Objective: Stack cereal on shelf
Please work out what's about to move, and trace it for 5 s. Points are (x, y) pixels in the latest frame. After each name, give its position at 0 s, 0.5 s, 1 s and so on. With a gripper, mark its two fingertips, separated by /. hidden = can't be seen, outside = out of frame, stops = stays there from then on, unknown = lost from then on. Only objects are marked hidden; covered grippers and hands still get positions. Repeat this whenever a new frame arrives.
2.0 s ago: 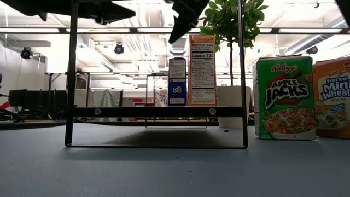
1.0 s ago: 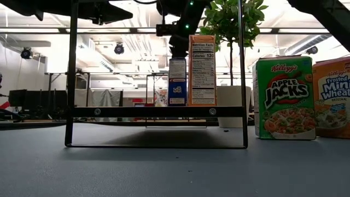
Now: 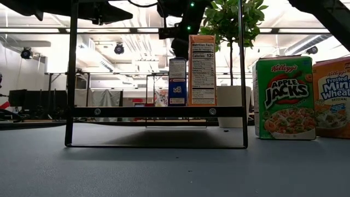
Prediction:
robot's right gripper: (178, 70)/(178, 70) (169, 65)/(169, 65) (169, 73)/(169, 73) (171, 72)/(171, 72) (173, 69)/(173, 69) (176, 73)/(176, 73) (176, 72)/(176, 72) (169, 70)/(169, 70) (173, 74)/(173, 74) (175, 62)/(175, 62) (183, 68)/(183, 68)

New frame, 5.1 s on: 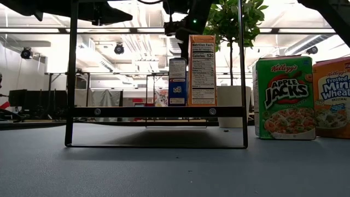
robot's right gripper: (183, 68)/(183, 68) (182, 71)/(182, 71) (180, 71)/(180, 71) (172, 64)/(172, 64) (174, 72)/(174, 72) (177, 76)/(177, 76) (175, 73)/(175, 73) (172, 71)/(172, 71) (174, 73)/(174, 73) (174, 73)/(174, 73) (171, 55)/(171, 55)

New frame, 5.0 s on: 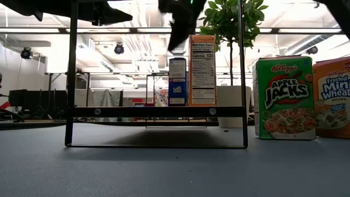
green Apple Jacks cereal box: (284, 98) (284, 98) (284, 98) (284, 98) (284, 98) (284, 98) (284, 98) (285, 98) (285, 98) (285, 96) (254, 62)
robot's right gripper: (171, 51)/(171, 51) (185, 12)/(185, 12) (252, 22)/(252, 22) (269, 34)/(269, 34) (277, 56)/(275, 61) (283, 54)/(277, 62) (282, 44)/(276, 55) (286, 67)/(279, 71) (283, 75)/(278, 76) (280, 74)/(278, 75) (276, 32)/(274, 36)

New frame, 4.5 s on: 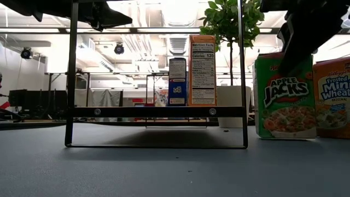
green Apple Jacks cereal box: (285, 96) (254, 62) (223, 27) (186, 0) (150, 28) (142, 69) (144, 79) (145, 83) stops
robot's left gripper: (132, 22)/(132, 22) (132, 22)/(132, 22) (132, 22)/(132, 22) (129, 17)/(129, 17) (119, 13)/(119, 13) (116, 14)/(116, 14) (116, 14)/(116, 14) (116, 14)/(116, 14) (116, 9)/(116, 9) (118, 4)/(118, 4) (126, 23)/(126, 23)
robot's right gripper: (280, 74)/(278, 75) (276, 32)/(274, 36) outside outside (150, 7)/(154, 10) (144, 56)/(147, 57) (143, 63)/(149, 64) (144, 52)/(151, 55) (153, 12)/(155, 14) (166, 7)/(167, 8) outside

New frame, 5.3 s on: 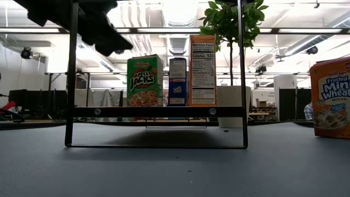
green Apple Jacks cereal box: (145, 83) (149, 84) (150, 84) (151, 84) (151, 85) (151, 88) (152, 90) (152, 90) stops
robot's left gripper: (132, 47)/(132, 47) (134, 81)/(134, 81) (134, 83)/(134, 83) (146, 48)/(146, 48) (150, 61)/(150, 61) (152, 67)/(152, 67) (154, 68)/(154, 68) (151, 61)/(151, 61) (140, 80)/(140, 80) (147, 92)/(147, 92) (146, 78)/(146, 78)

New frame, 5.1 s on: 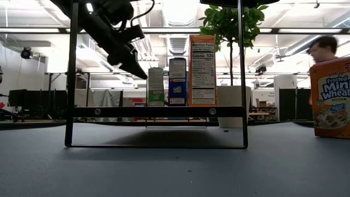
robot's left gripper: (146, 79)/(146, 79) (149, 59)/(149, 59) (156, 76)/(156, 76) (155, 69)/(155, 69) (142, 73)/(142, 73) (150, 83)/(150, 83) (144, 88)/(144, 88) (148, 86)/(148, 86) (157, 75)/(157, 75) (154, 78)/(154, 78) (153, 79)/(153, 79)

